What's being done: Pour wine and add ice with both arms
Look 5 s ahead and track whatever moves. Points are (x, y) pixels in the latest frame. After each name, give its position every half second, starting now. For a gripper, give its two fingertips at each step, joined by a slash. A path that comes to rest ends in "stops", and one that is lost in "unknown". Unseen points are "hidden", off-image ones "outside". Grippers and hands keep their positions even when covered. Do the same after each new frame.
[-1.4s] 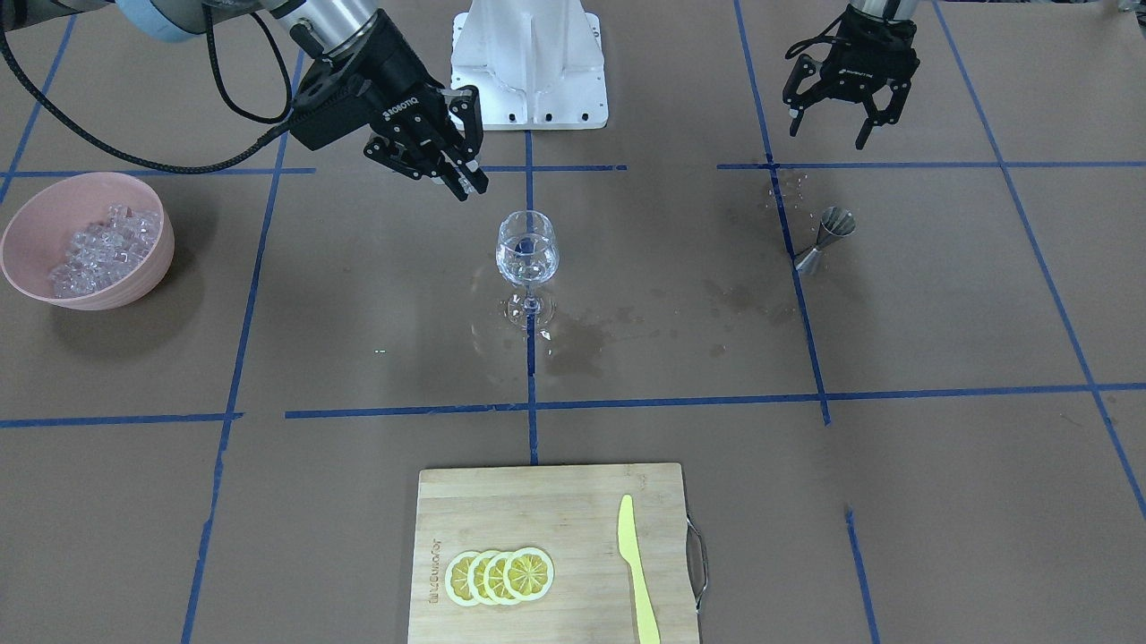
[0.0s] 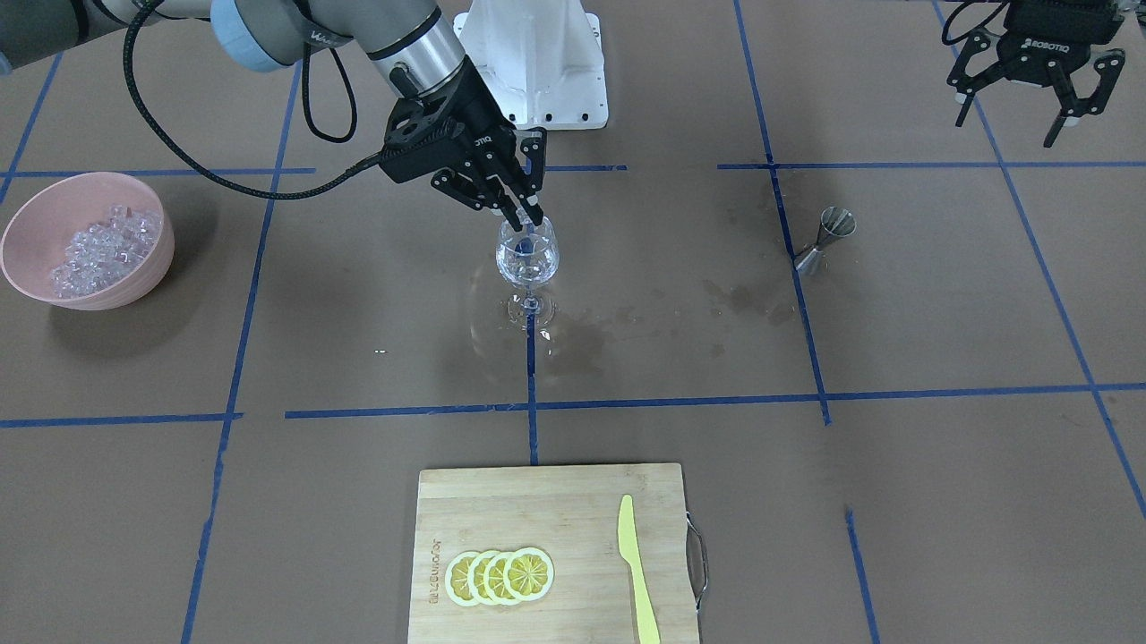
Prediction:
clear ice cube: (528, 224) (527, 248) (526, 258) stops
robot's left gripper: (1045, 145)/(964, 127) outside/(1060, 137) outside outside outside outside outside outside stops
robot's right gripper: (541, 222)/(525, 227) (556, 214)/(506, 230) (534, 206)/(463, 225) (415, 197)/(333, 209) (203, 227)/(104, 238) outside outside outside outside outside outside

